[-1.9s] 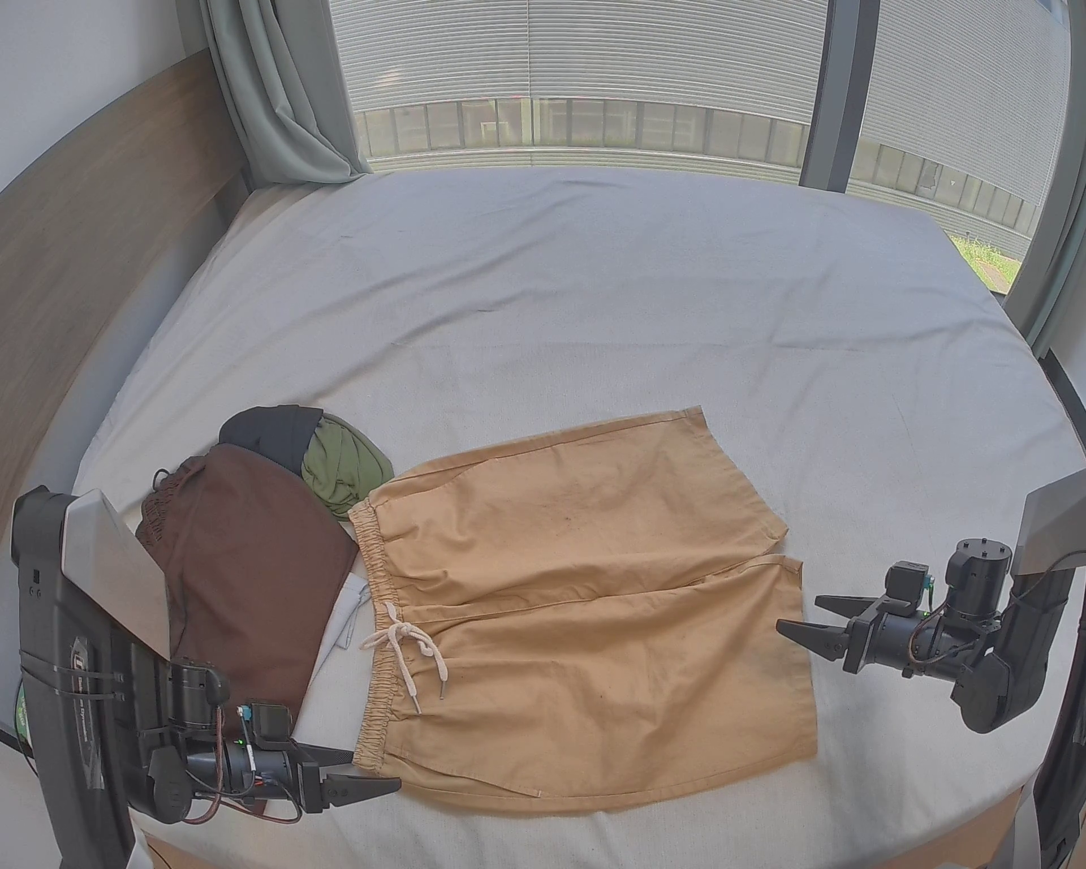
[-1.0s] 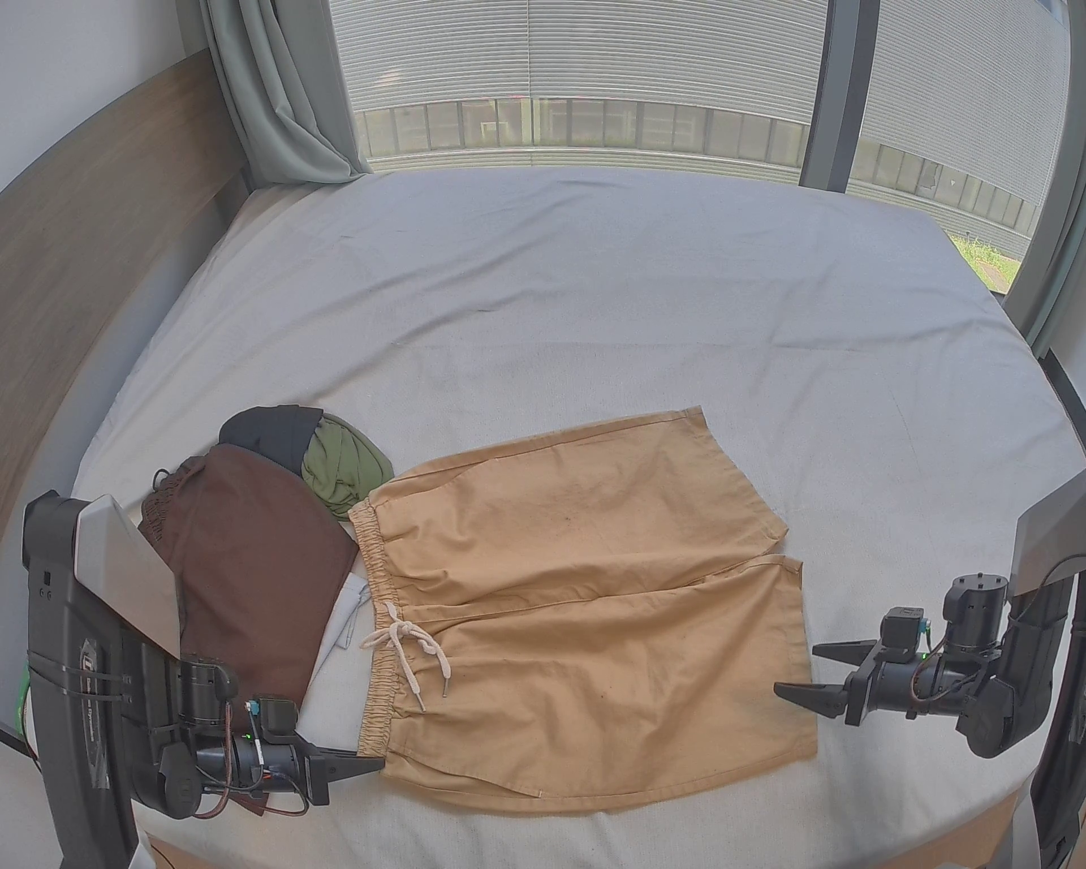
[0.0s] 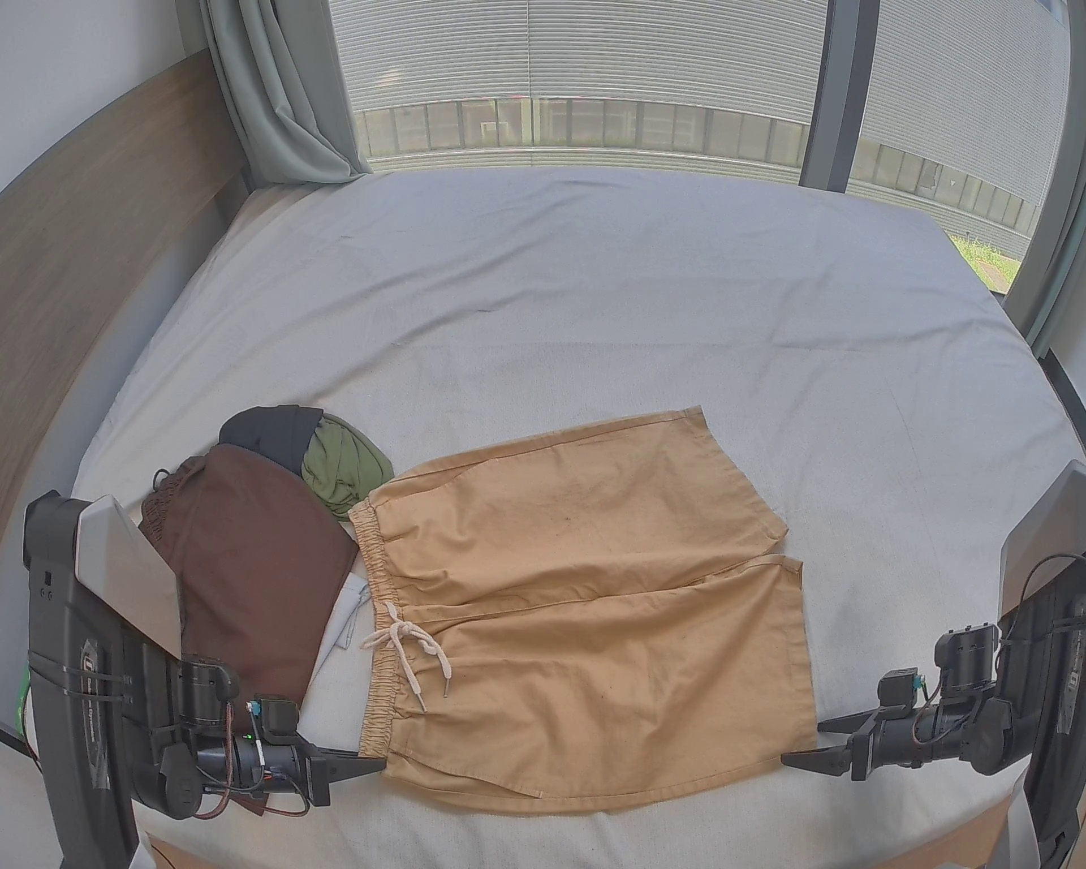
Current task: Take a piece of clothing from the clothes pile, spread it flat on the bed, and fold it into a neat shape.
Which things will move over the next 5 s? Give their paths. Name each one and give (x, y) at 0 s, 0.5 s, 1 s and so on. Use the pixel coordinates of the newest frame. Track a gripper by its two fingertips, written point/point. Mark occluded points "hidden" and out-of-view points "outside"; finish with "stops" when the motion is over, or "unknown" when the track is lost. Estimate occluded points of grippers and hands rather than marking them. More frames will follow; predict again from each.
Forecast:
tan drawstring shorts: (582, 620) (582, 620) (582, 620) (583, 620) (584, 614) (583, 596) (582, 579) (583, 568) (583, 557) (584, 547) (586, 541)
robot's left gripper: (381, 763)/(384, 766) (381, 763)/(384, 765) (381, 763)/(384, 766) (378, 770)/(381, 772) (376, 746)/(379, 749) (375, 692)/(378, 694) (370, 658)/(372, 659) (365, 632)/(368, 633) (360, 613)/(363, 614) (356, 594)/(358, 594) (348, 580)/(351, 580)
robot's right gripper: (783, 756)/(820, 725) (781, 760)/(811, 733) (796, 744)/(798, 743) (794, 756)/(796, 754) (802, 732)/(804, 729) (808, 669)/(810, 667) (813, 643)/(815, 641) (809, 637)/(811, 634) (821, 605)/(823, 602) (827, 562)/(829, 560) (829, 533)/(831, 531)

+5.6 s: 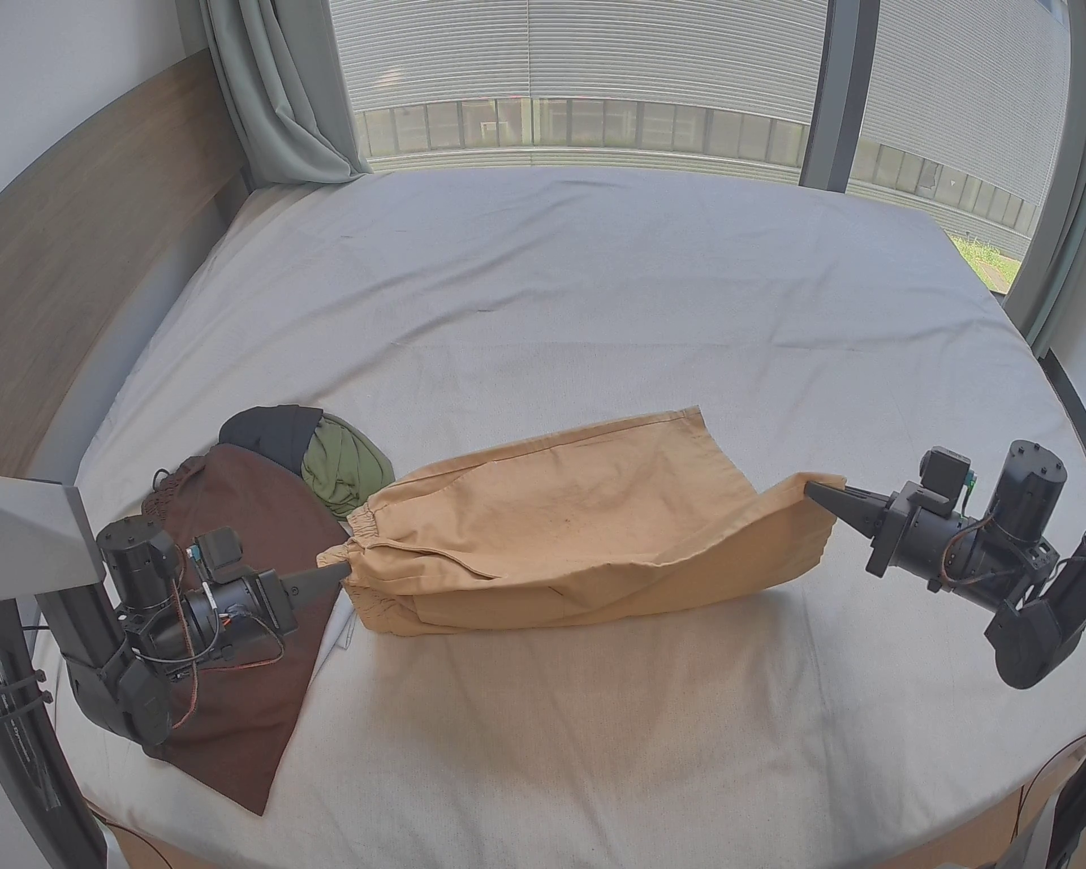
tan drawstring shorts: (587, 533) (587, 522) (587, 514) (583, 512) (576, 515) (570, 520) stops
robot's left gripper: (345, 569)/(348, 569) (346, 542)/(349, 541) (351, 525)/(354, 523) (352, 518)/(355, 516) (341, 520)/(368, 502) (334, 523)/(375, 494) (338, 519)/(379, 492) (341, 526)/(389, 522) (339, 535)/(391, 548) stops
robot's right gripper: (808, 484)/(810, 483) (786, 413)/(788, 413) (761, 399)/(763, 399) (738, 383)/(740, 383) (715, 387)/(740, 388) (697, 429)/(737, 430) (724, 460)/(759, 460) (727, 496)/(763, 497) (713, 542)/(751, 543) (697, 576)/(736, 577) (677, 587)/(720, 589)

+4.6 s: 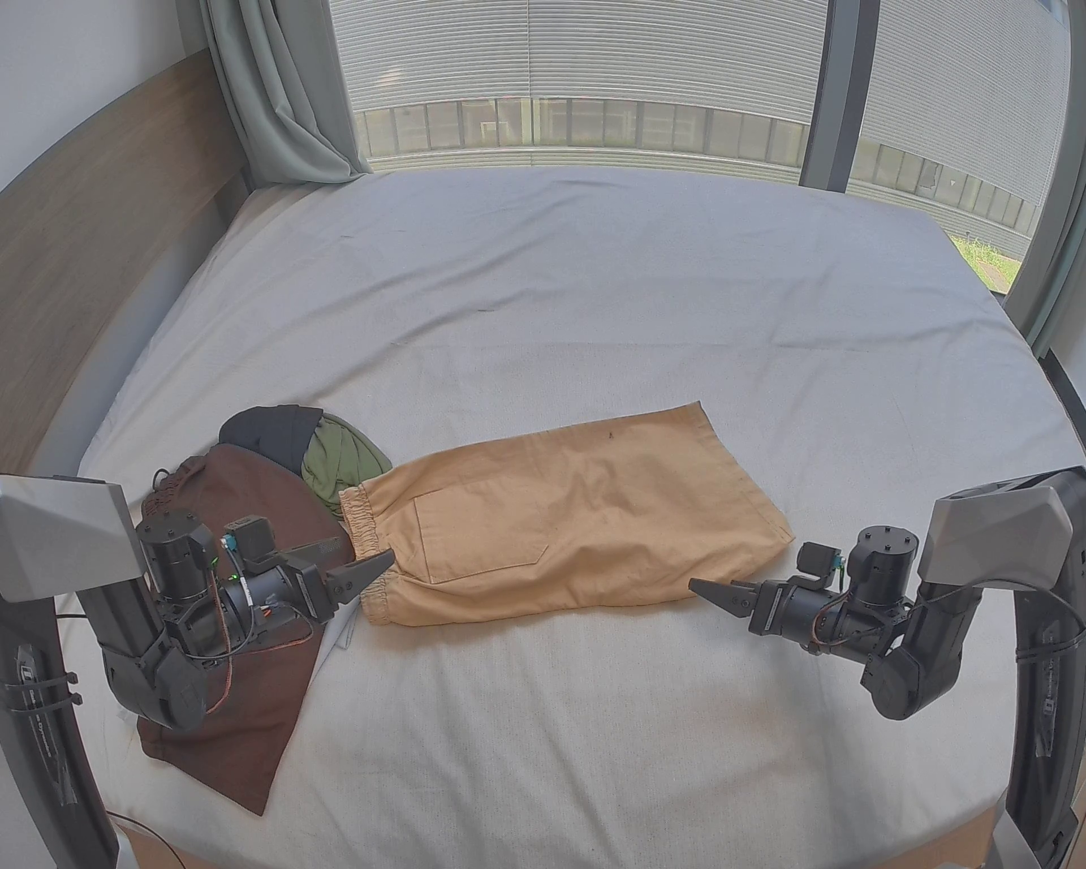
tan drawstring shorts: (568, 521) (568, 521) (568, 521) (568, 521) (569, 522) (576, 530) (587, 549) (598, 568) (609, 585) (614, 591) (619, 597)
robot's left gripper: (340, 543)/(392, 557) (339, 540)/(391, 553) (339, 542)/(391, 555) (339, 541)/(391, 554) (342, 546)/(393, 558) (344, 551)/(394, 561) (344, 549)/(394, 560) (349, 553)/(398, 565) (352, 560)/(400, 572) stops
robot's right gripper: (693, 579)/(733, 581) (668, 587)/(712, 589) (646, 557)/(689, 568) (650, 557)/(684, 566) (667, 569)/(670, 569) (676, 581)/(679, 581) (683, 584)/(685, 585) (697, 607)/(700, 608) (719, 656)/(722, 656) (717, 664)/(726, 664) (698, 729)/(745, 708)

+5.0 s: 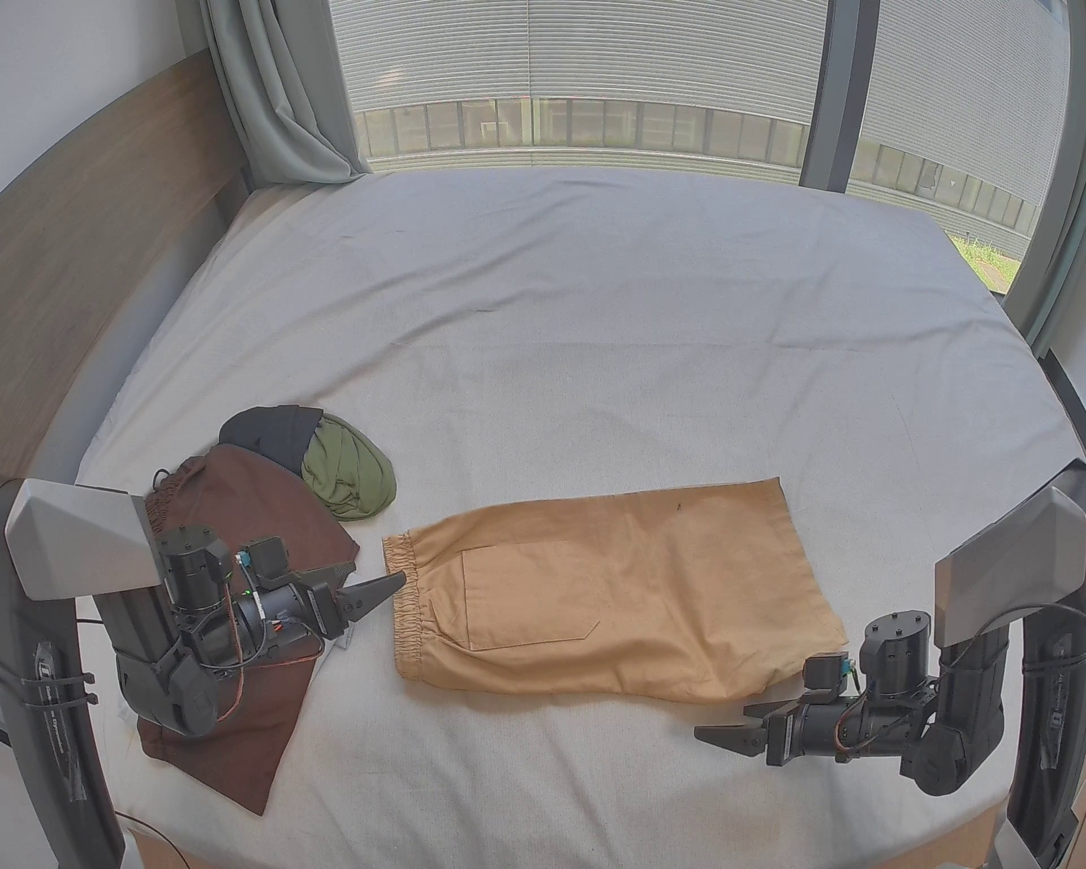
tan drawstring shorts: (619, 597) (619, 597) (619, 597) (619, 597) (619, 597) (619, 597) (619, 597) (613, 599) (601, 601) (588, 603) (568, 607)
robot's left gripper: (355, 567)/(403, 579) (356, 567)/(404, 579) (368, 589)/(413, 591) (391, 618)/(436, 619) (401, 630)/(442, 613) (422, 613)/(465, 585) (428, 610)/(462, 588) (437, 592)/(442, 589) (430, 591)/(435, 588) (410, 593)/(414, 591) (370, 582)/(374, 580)
robot's right gripper: (698, 729)/(745, 708) (705, 720)/(746, 689) (706, 697)/(747, 664) (704, 699)/(745, 666) (703, 701)/(744, 669) (700, 701)/(741, 669) (700, 699)/(741, 667) (701, 692)/(742, 661) stops

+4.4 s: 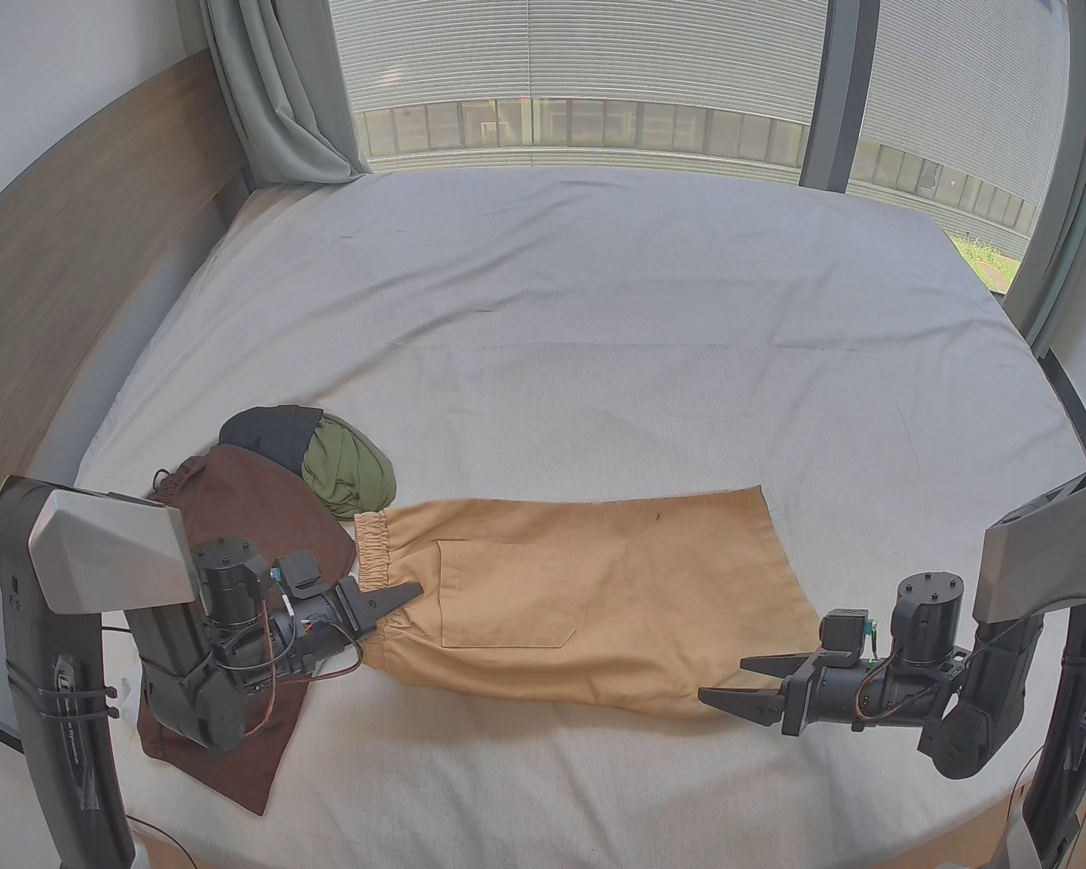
tan drawstring shorts: (592, 603) (572, 606) (552, 610) (546, 614) (558, 612) (572, 608) (590, 605) (611, 605) (631, 609) (637, 615) (641, 620)
robot's left gripper: (416, 594)/(420, 591) (379, 586)/(383, 583) (349, 574)/(352, 572) (375, 575)/(379, 573) (404, 574)/(409, 572) (436, 559)/(440, 557) (484, 540)/(488, 538) (534, 536)/(539, 534) (590, 550)/(595, 547) (628, 575)/(633, 573) (633, 592)/(649, 585)
robot's right gripper: (701, 690)/(743, 660) (702, 689)/(743, 660) (702, 689)/(743, 659) (702, 690)/(743, 660) (701, 690)/(743, 660) (702, 688)/(744, 658) (706, 679)/(747, 649) (712, 668)/(753, 639) (716, 652)/(757, 625) (720, 643)/(760, 617) (719, 641)/(760, 615)

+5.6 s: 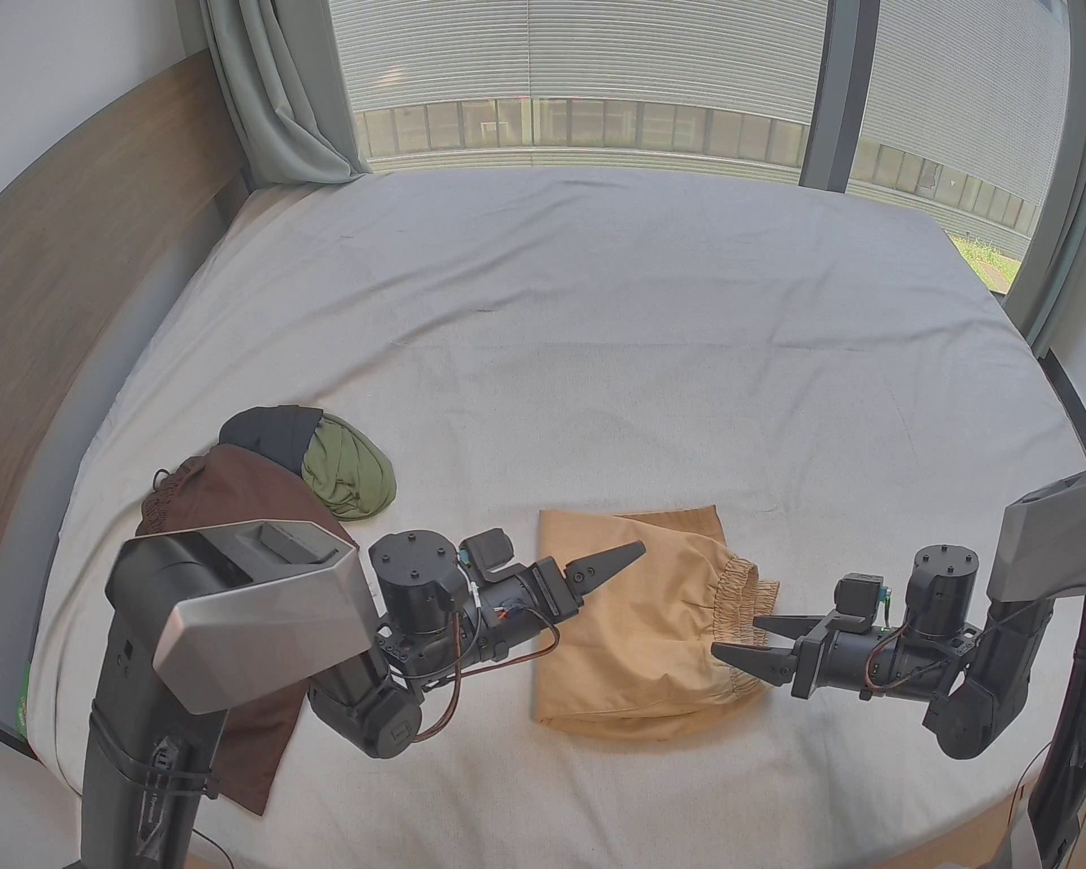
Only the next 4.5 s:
robot's left gripper: (596, 573)/(640, 550) (502, 568)/(549, 560) (414, 591)/(451, 597) (354, 572)/(399, 633) (347, 559)/(391, 634) (345, 557)/(390, 633) (351, 563)/(395, 640) (353, 567)/(397, 644) stops
robot's right gripper: (714, 645)/(755, 618) (687, 676)/(731, 648) (680, 698)/(727, 672) (680, 700)/(728, 674) (694, 686)/(742, 661) (739, 685)/(786, 660) (729, 689)/(776, 671) (692, 687)/(739, 677) (695, 684)/(731, 676) (709, 680)/(715, 679)

